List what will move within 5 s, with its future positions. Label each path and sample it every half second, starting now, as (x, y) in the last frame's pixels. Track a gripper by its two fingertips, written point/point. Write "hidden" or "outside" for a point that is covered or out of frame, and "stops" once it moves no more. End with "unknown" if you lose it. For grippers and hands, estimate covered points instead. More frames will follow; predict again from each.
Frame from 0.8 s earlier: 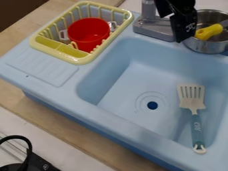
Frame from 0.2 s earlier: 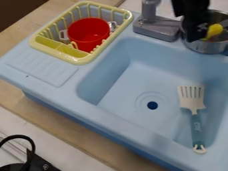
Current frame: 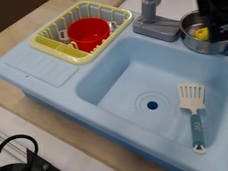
steel saucepan: (209, 31) (209, 31) (209, 31) (209, 31) (209, 31) (205, 32) (200, 32) (194, 35) (166, 32) (135, 37) (104, 42)
yellow-handled toy knife: (216, 29) (216, 29) (216, 29) (216, 29) (216, 29) (212, 29) (208, 30) (201, 32) (173, 28) (144, 32) (115, 37)
black robot gripper: (215, 42)/(204, 16) (223, 50)/(215, 24) (225, 54)/(220, 30) (218, 55)/(215, 34) (211, 56)/(210, 38) (207, 56)/(207, 41) (203, 56)/(203, 44) (198, 57)/(198, 47) (168, 55)/(168, 45) (133, 60)/(134, 50) (99, 66)/(101, 56)

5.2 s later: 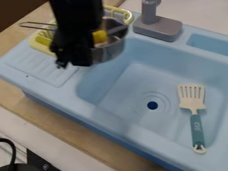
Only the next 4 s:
steel saucepan: (92, 40) (62, 41) (49, 47) (48, 50) (52, 52) stops
yellow-handled toy knife: (102, 36) (74, 37) (62, 42) (60, 46) (61, 48) stops
black robot gripper: (85, 65)/(88, 54) (59, 66)/(62, 56) (49, 71)/(52, 61) (48, 73)/(51, 63) (49, 76)/(52, 64) (44, 81)/(47, 55) (54, 65)/(57, 36) (88, 49)/(82, 23) (121, 32)/(106, 10)

